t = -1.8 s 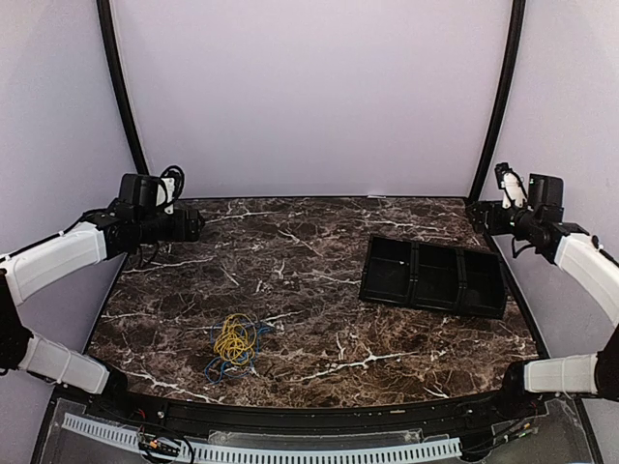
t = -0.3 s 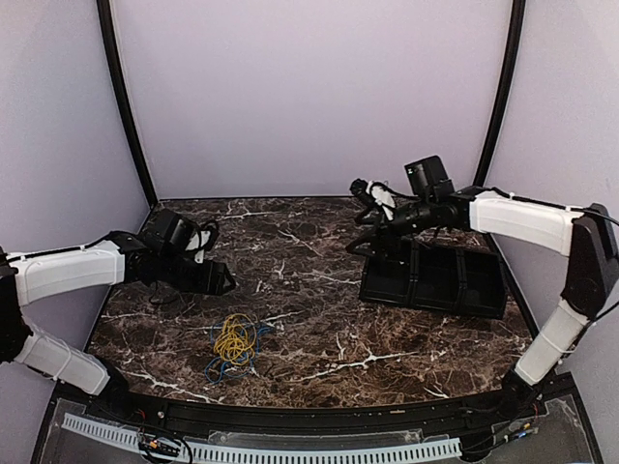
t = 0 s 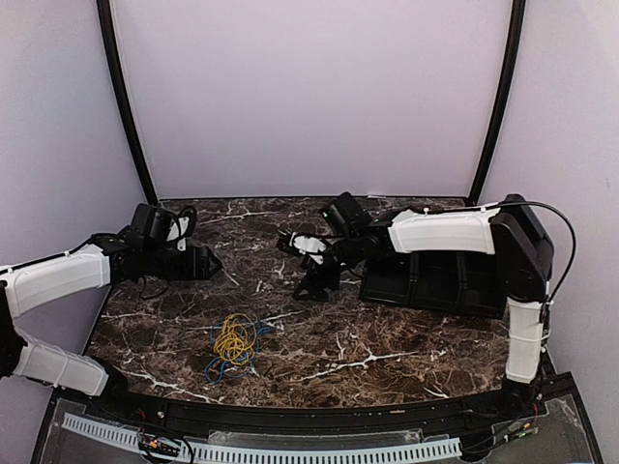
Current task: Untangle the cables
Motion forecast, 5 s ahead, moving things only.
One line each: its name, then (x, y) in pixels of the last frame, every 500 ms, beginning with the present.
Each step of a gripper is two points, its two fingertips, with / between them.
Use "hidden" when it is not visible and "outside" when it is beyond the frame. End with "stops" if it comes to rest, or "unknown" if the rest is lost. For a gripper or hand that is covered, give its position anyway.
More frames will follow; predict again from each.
thin grey cable: (246, 338) (246, 338) (246, 338) (252, 325) (260, 310) (297, 236) (352, 182) (384, 177) (388, 196) (387, 216) (390, 237)
robot's left gripper: (198, 267)/(220, 265) (188, 262)/(211, 259) (197, 259)/(218, 257) (241, 259)/(257, 274) (278, 278)/(286, 286) (284, 307)/(285, 308) (278, 312)/(280, 313) (272, 296)/(281, 301) (247, 272)/(259, 276) (237, 273)/(250, 276) (231, 275)/(245, 278)
robot's right gripper: (296, 296)/(304, 267) (272, 308)/(277, 288) (267, 306)/(267, 305) (270, 271)/(270, 270) (282, 274)/(282, 273) (321, 170)/(321, 169) (393, 99)/(393, 99) (417, 119)/(417, 119) (414, 156)/(414, 155) (413, 178)/(414, 178) (414, 199)/(414, 199)

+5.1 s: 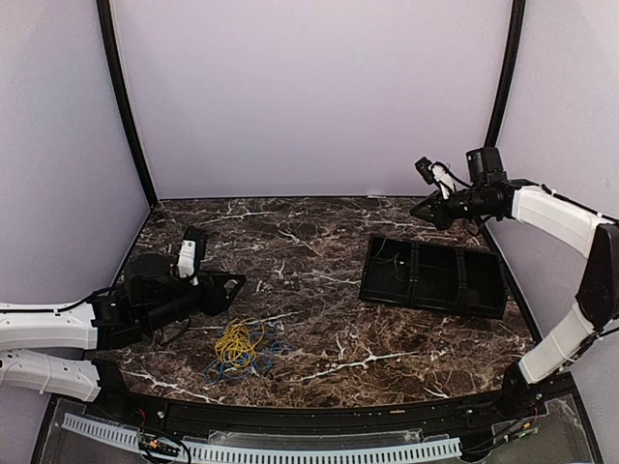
thin grey cable: (392, 244) (388, 259) (390, 264) stops
thin grey cable: (250, 340) (250, 340) (250, 340) (250, 340) (250, 340) (250, 340) (250, 340) (252, 333) (255, 321) (264, 300) (305, 227)
robot's left gripper: (230, 275)/(245, 278) (224, 270)/(242, 274) (220, 279)/(245, 284) (217, 280)/(244, 282) (212, 278)/(239, 276) (211, 286)/(236, 284) (214, 298)/(236, 295) (217, 299)/(240, 296) (241, 284)/(259, 287) (267, 300)/(271, 302) (256, 309)/(260, 309)
robot's right gripper: (412, 212)/(412, 212) (394, 242)/(395, 241) (394, 249)/(395, 248) (396, 235)/(405, 223) (332, 240)/(340, 225) (291, 274)/(296, 263) (269, 305)/(274, 296) (267, 301)/(267, 301) (263, 274)/(263, 274) (272, 247)/(272, 246) (316, 167)/(316, 166)

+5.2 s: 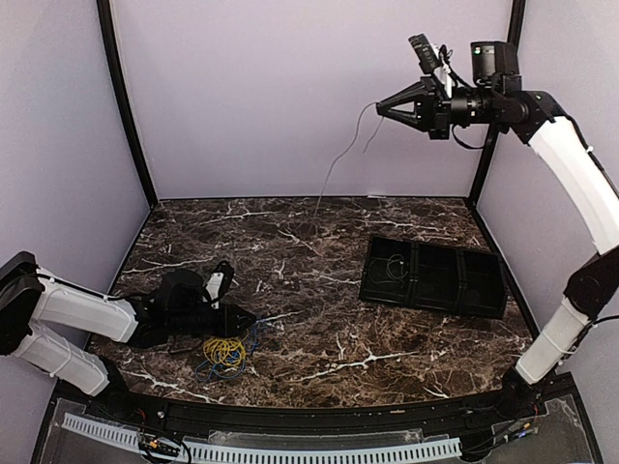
thin grey cable: (325, 191) (338, 169) (357, 170) (379, 186) (384, 197) (385, 210) (390, 220) (393, 234) (394, 248) (397, 254) (405, 258)
robot's left gripper: (248, 319)/(256, 319) (246, 321)/(256, 322) (244, 297)/(259, 298) (236, 283)/(253, 283) (231, 279)/(250, 280) (229, 278)/(248, 279) stops
robot's right gripper: (377, 110)/(377, 110) (412, 87)/(412, 86) (406, 105)/(406, 105) (409, 126)/(409, 126) (410, 135)/(410, 135) (410, 160)/(410, 160) (431, 167)/(431, 167) (427, 200)/(427, 200) (413, 226)/(413, 226) (426, 225)/(426, 225) (446, 231)/(446, 230)

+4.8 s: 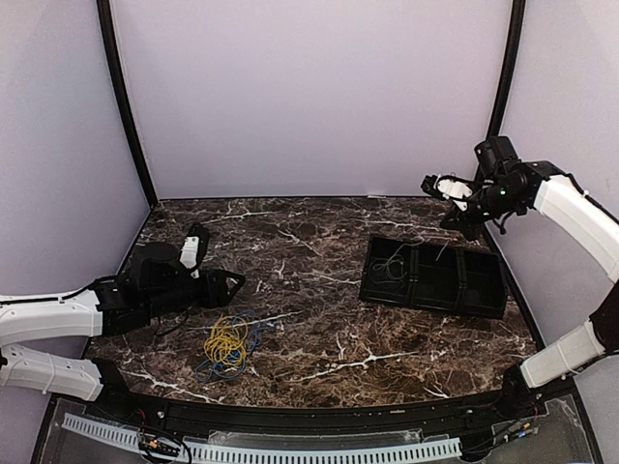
thin grey cable: (404, 256) (406, 262) (389, 263) (388, 270) (389, 281) (389, 289) (389, 293) (389, 293) (388, 290) (383, 274) (382, 267)
robot's left gripper: (224, 278)/(244, 279) (223, 281)/(242, 283) (222, 284)/(242, 285) (222, 284)/(242, 285) (220, 286)/(241, 287) (219, 290)/(242, 293) (226, 289)/(249, 292) stops
robot's right gripper: (443, 225)/(443, 225) (432, 225)/(433, 225) (403, 233)/(403, 232) (396, 248)/(396, 248) (397, 254)/(402, 246) (392, 240)/(397, 230) (397, 305)/(398, 296) (390, 316)/(391, 305) (388, 319)/(389, 312) (381, 279)/(381, 278) (386, 281)/(386, 280)

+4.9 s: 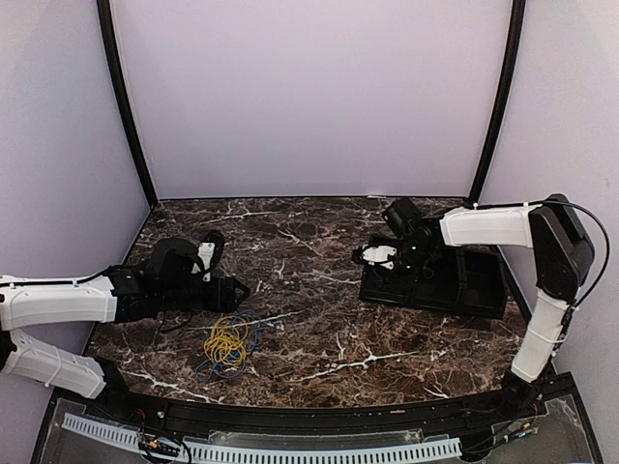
black three-compartment tray: (433, 276) (433, 276) (430, 275) (413, 270) (395, 264) (390, 263) stops
thin grey cable: (392, 269) (392, 269) (388, 268) (369, 267) (349, 265) (343, 265) stops
thin grey cable: (382, 267) (382, 268) (380, 269) (361, 273) (343, 276) (338, 277) stops
blue cable: (233, 346) (233, 346) (233, 346) (233, 346) (233, 346) (233, 346) (233, 346) (233, 346) (234, 342) (237, 330) (253, 291)
robot's left gripper: (226, 289)/(248, 291) (225, 287)/(247, 290) (226, 288)/(248, 290) (229, 290)/(251, 292) (227, 290)/(250, 293) (211, 294)/(235, 294) (201, 298)/(225, 295) (197, 296)/(221, 293) (211, 289)/(232, 290) (234, 281)/(251, 294) (252, 300)/(255, 303)
robot's right gripper: (386, 281)/(386, 280) (390, 271)/(393, 260) (419, 257)/(424, 247) (426, 268)/(430, 261) (386, 246)/(390, 238) (340, 241)/(342, 229) (281, 328)/(279, 312) (263, 326)/(263, 315) (265, 320)/(265, 320) (258, 281)/(258, 281) (277, 243)/(277, 243)

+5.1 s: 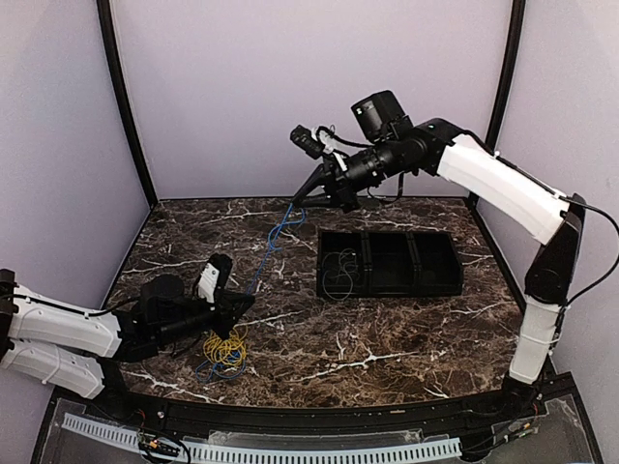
yellow cable bundle: (225, 346) (230, 344) (247, 340) (254, 341) stops
blue cable: (259, 277) (295, 238) (342, 196) (465, 148) (403, 143) (441, 172) (424, 167) (406, 183) (403, 199) (390, 237) (375, 250)
blue cable: (221, 361) (221, 360) (227, 349) (231, 345) stops
robot's left gripper: (253, 299)/(253, 299) (250, 295)/(254, 297) (254, 304)/(260, 307) (256, 311)/(264, 316) (250, 299)/(263, 306) (239, 280)/(254, 286) (235, 282)/(250, 288) (233, 285)/(249, 290) (232, 287)/(248, 293) (231, 291)/(246, 297) (229, 295)/(244, 301)
robot's right gripper: (295, 203)/(295, 203) (354, 144)/(354, 144) (424, 74)/(424, 74) (476, 41)/(476, 41) (460, 63)/(460, 63) (447, 90)/(448, 90) (448, 89)/(448, 89) (442, 95)/(442, 95) (422, 138)/(422, 137) (411, 200)/(411, 200) (388, 237)/(388, 237)

